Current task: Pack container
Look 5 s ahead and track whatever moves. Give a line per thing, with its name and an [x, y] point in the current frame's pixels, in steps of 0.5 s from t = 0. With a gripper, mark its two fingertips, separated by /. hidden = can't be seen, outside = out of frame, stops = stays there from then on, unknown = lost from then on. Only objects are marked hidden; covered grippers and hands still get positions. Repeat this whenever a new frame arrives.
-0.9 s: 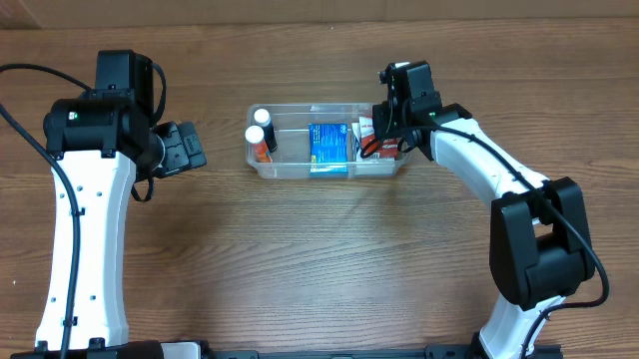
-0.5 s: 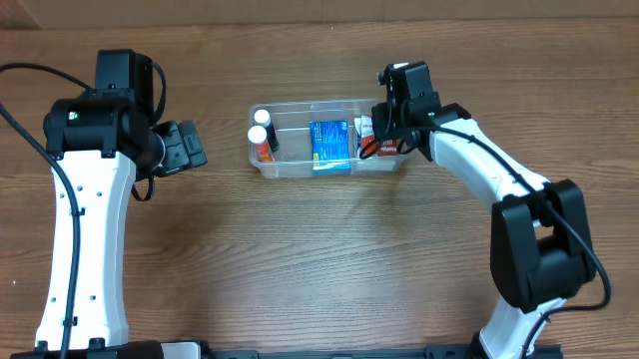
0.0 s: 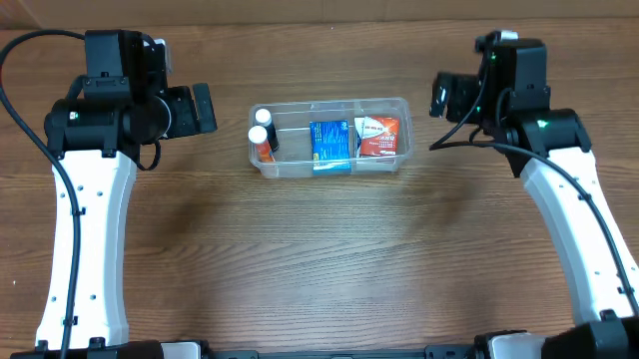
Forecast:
robot's left gripper: [155, 117]/[211, 107] [149, 150]/[208, 143] [163, 218]/[217, 212] [166, 224]/[220, 218] [167, 225]/[220, 219] [167, 225]/[220, 219] [167, 225]/[220, 219] [154, 225]/[211, 220] [156, 203]/[213, 203] [164, 212]/[219, 212] [164, 212]/[219, 212]
robot's right gripper: [435, 90]/[487, 96] [465, 127]/[520, 142] [471, 191]/[522, 209] [466, 185]/[517, 202] [459, 199]/[514, 193] [451, 206]/[503, 197] stops

